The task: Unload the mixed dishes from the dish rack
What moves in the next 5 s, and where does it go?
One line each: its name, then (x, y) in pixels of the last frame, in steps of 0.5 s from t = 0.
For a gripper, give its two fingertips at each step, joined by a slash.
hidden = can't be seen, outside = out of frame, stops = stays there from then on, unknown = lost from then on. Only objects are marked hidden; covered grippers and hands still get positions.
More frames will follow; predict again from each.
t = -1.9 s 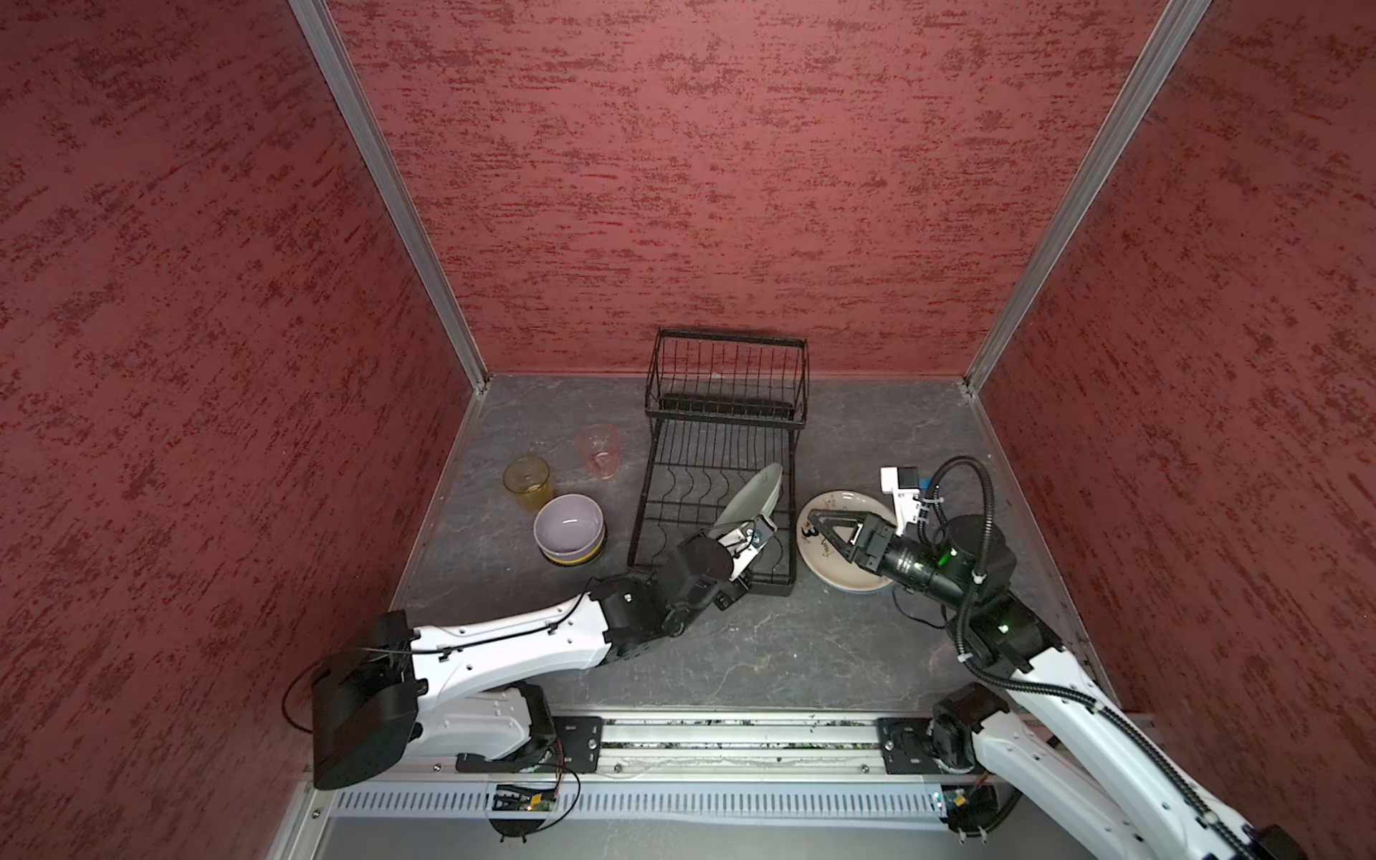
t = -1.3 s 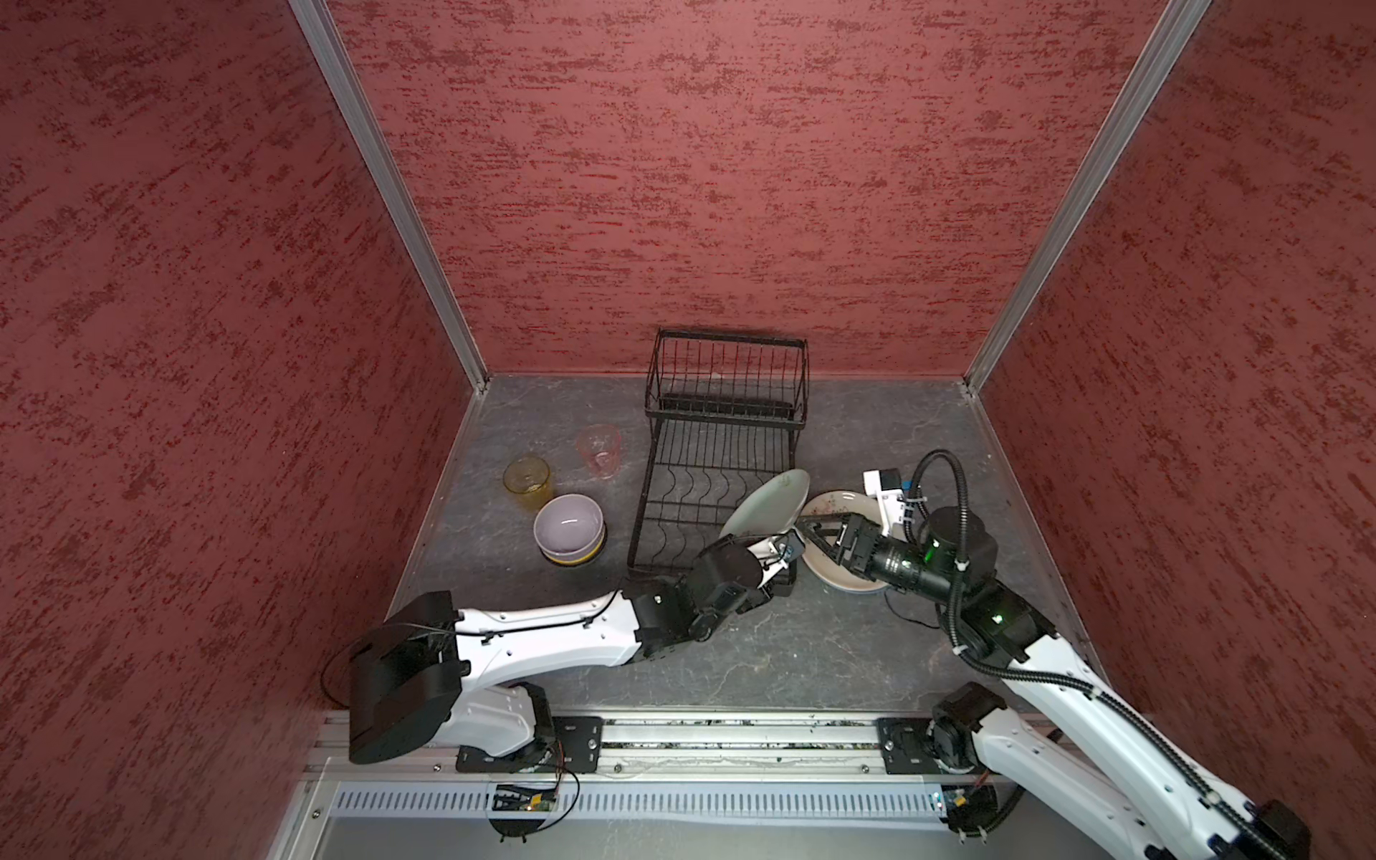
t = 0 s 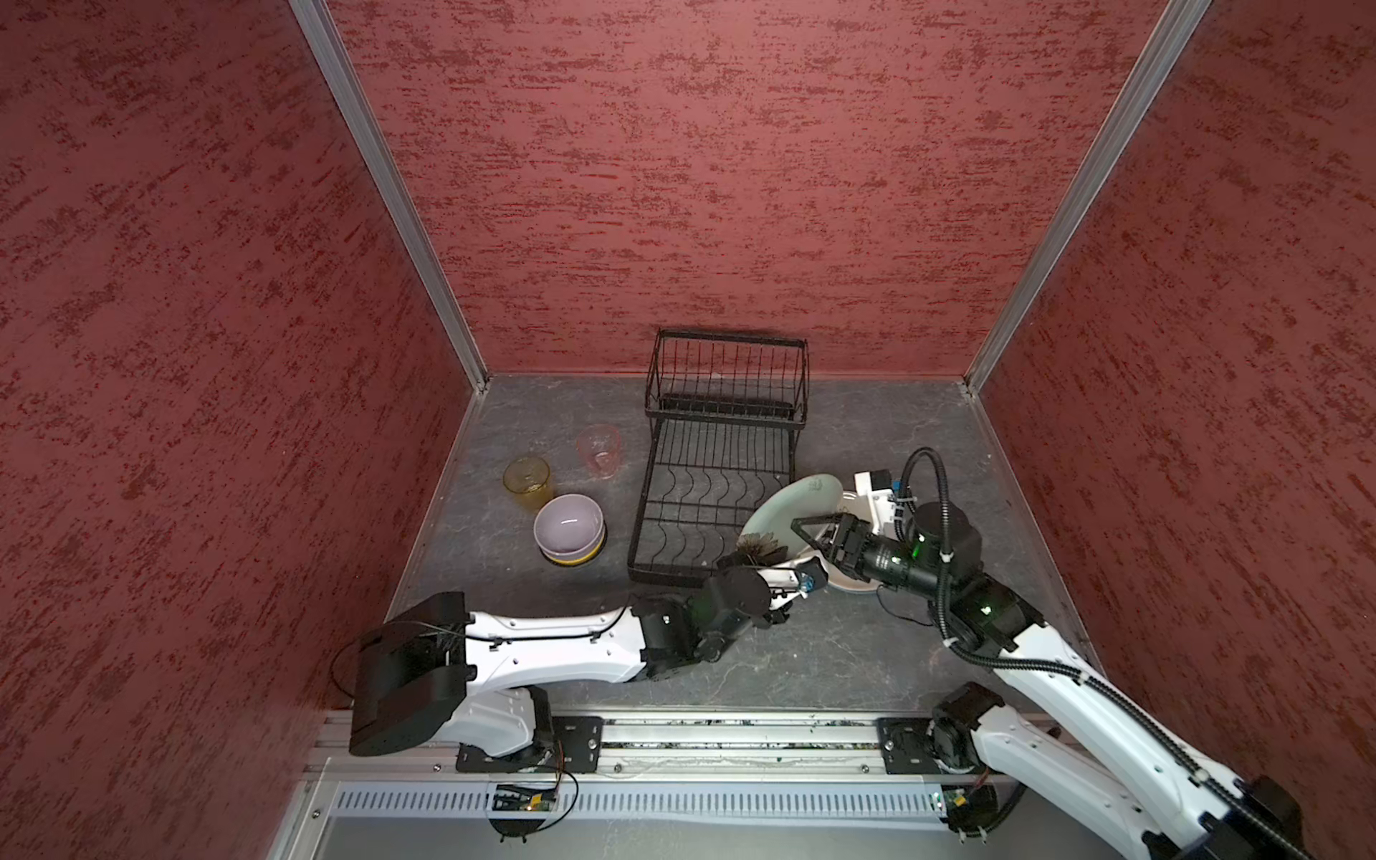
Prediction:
pale green flower plate: (789, 520) (786, 524) (782, 523) (780, 523) (778, 525) (777, 527) (782, 532) (786, 531) (802, 529) (821, 535) (838, 537)
robot's left gripper: (786, 549)/(790, 556) (783, 552)/(786, 559) (784, 554)/(786, 561) (785, 555)/(788, 562) (797, 559)/(801, 572) (808, 557)/(816, 576) (799, 532)/(825, 585) (796, 528)/(824, 580) (779, 521)/(813, 576) (736, 490)/(786, 538) (733, 490)/(782, 538)
robot's right gripper: (792, 524)/(807, 536) (794, 530)/(804, 539) (798, 538)/(804, 546) (799, 539)/(805, 546) (801, 537)/(807, 543) (805, 536)/(810, 539) (809, 541)/(814, 544) (812, 539)/(817, 543) (822, 532)/(827, 535) (845, 542)/(850, 546) (862, 546)/(868, 550)

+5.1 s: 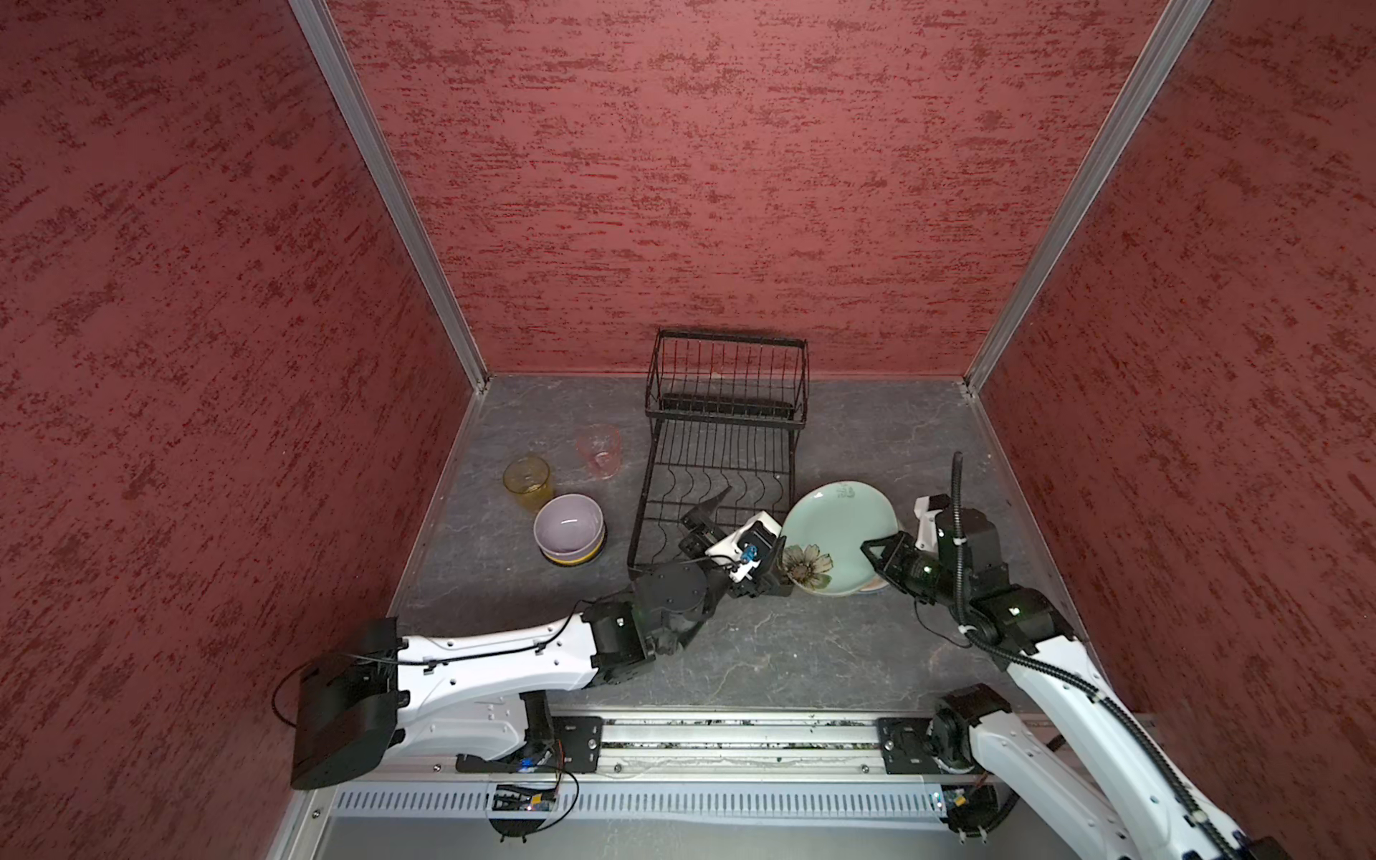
robot's left gripper: (732, 489)/(781, 537) (726, 489)/(776, 535) (724, 489)/(774, 535) (722, 488)/(772, 534) (722, 488)/(773, 533) (721, 487)/(772, 532) (721, 487)/(772, 532) (691, 468)/(746, 505) (597, 444)/(658, 458) (531, 477)/(589, 471) (523, 491)/(578, 482)
robot's right gripper: (863, 545)/(869, 550) (885, 538)/(890, 544) (881, 547)/(885, 553) (879, 546)/(883, 552) (878, 545)/(884, 554) (871, 539)/(890, 565) (875, 535)/(911, 572) (882, 514)/(918, 547) (926, 472)/(968, 501) (948, 480)/(997, 511) (941, 487)/(991, 515)

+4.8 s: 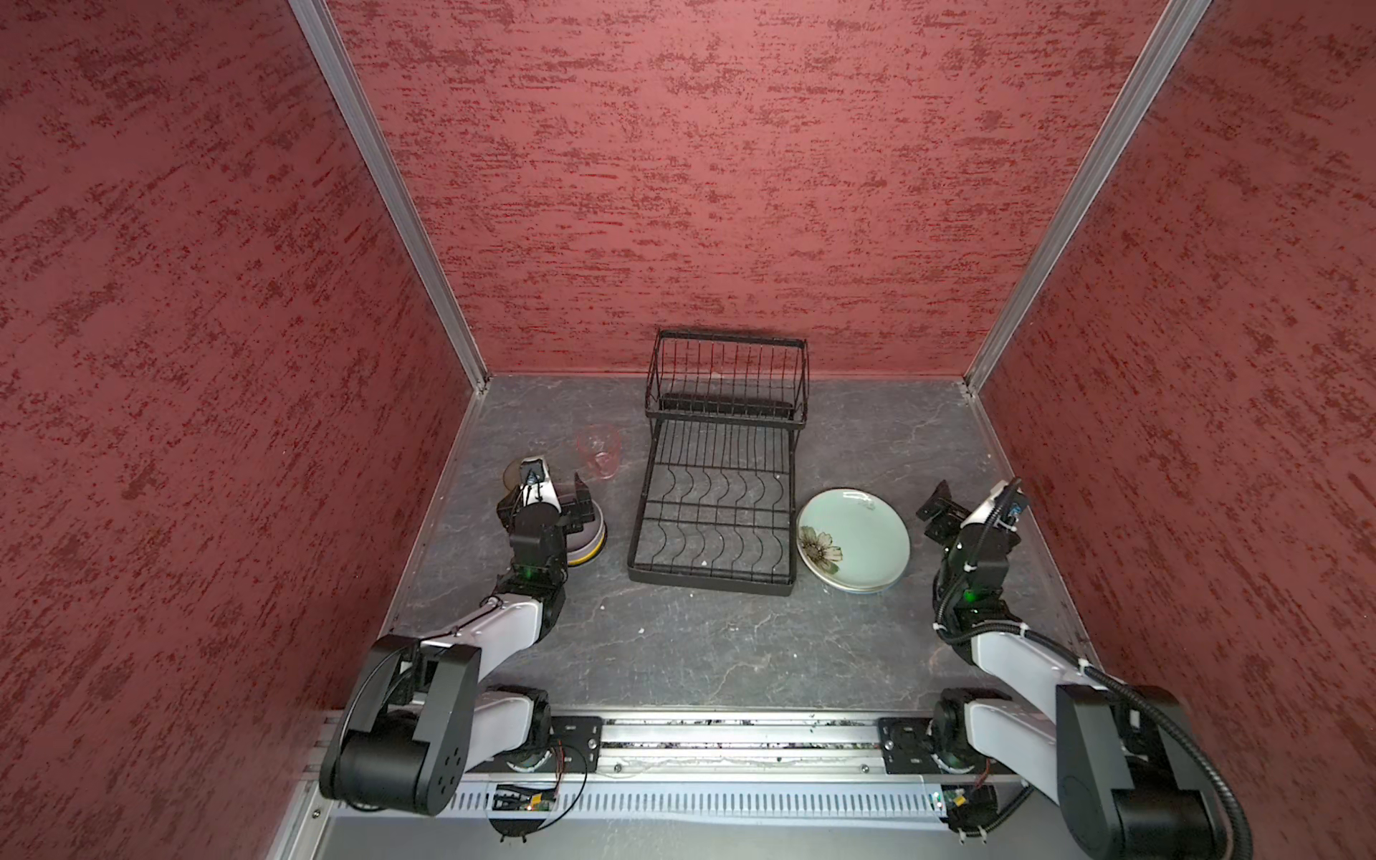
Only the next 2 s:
robot's right gripper: (945, 483)/(995, 513) (944, 486)/(995, 514) (929, 482)/(981, 503) (908, 476)/(960, 490) (908, 476)/(960, 489)

